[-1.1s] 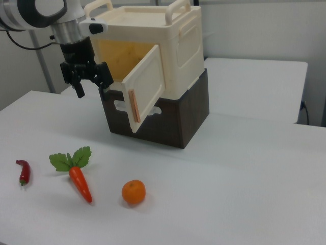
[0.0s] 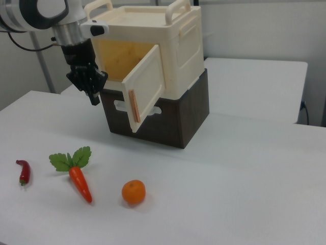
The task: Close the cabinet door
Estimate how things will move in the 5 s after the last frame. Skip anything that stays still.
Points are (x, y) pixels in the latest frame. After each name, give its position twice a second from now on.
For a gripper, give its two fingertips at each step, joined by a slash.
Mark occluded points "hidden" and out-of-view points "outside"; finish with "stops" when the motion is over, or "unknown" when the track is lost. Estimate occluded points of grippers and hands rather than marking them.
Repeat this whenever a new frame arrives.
cream cabinet door: (145, 87) (145, 87) (145, 87) (145, 87) (145, 87) (143, 86) (125, 78) (125, 72) (127, 67) stops
gripper: (97, 104)/(96, 104) (97, 99)/(97, 99) (109, 66)/(108, 66) (142, 48)/(142, 48) (157, 63)/(157, 63) (149, 67)/(148, 67) (126, 63)/(126, 63) (119, 61)/(119, 61) (125, 53)/(125, 53) (129, 52)/(129, 51) (130, 52)/(129, 52)

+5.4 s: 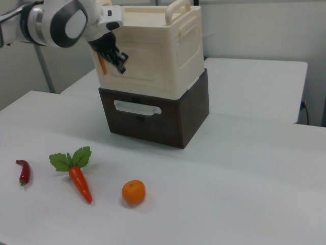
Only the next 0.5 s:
gripper: (123, 72)/(123, 72) (98, 93)/(98, 93)

